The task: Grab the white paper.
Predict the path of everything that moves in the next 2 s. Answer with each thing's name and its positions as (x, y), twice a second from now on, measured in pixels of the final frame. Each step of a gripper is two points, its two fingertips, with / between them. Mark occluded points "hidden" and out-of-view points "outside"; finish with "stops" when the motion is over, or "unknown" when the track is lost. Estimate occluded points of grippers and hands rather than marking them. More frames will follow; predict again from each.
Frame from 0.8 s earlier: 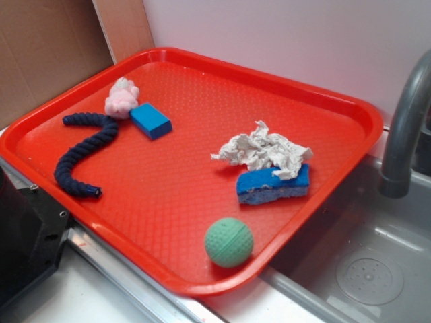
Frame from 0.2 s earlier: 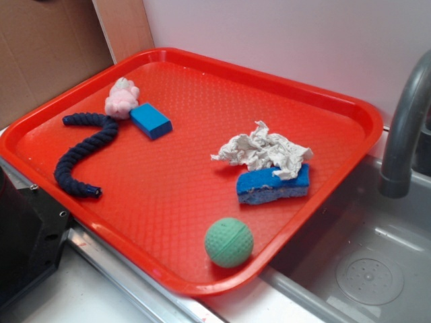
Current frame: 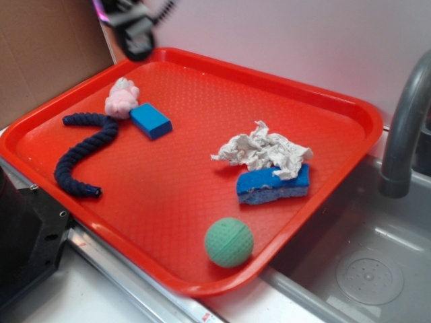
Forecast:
crumpled white paper: (265, 151) (265, 151) (265, 152) (252, 147) (202, 107)
blue sponge: (273, 184) (273, 184) (273, 185) (273, 189) (273, 193)
robot's right gripper: (134, 34)/(155, 60) (267, 93)/(280, 128) (273, 138)/(278, 173) (276, 130)/(281, 147) (214, 99)/(219, 110)

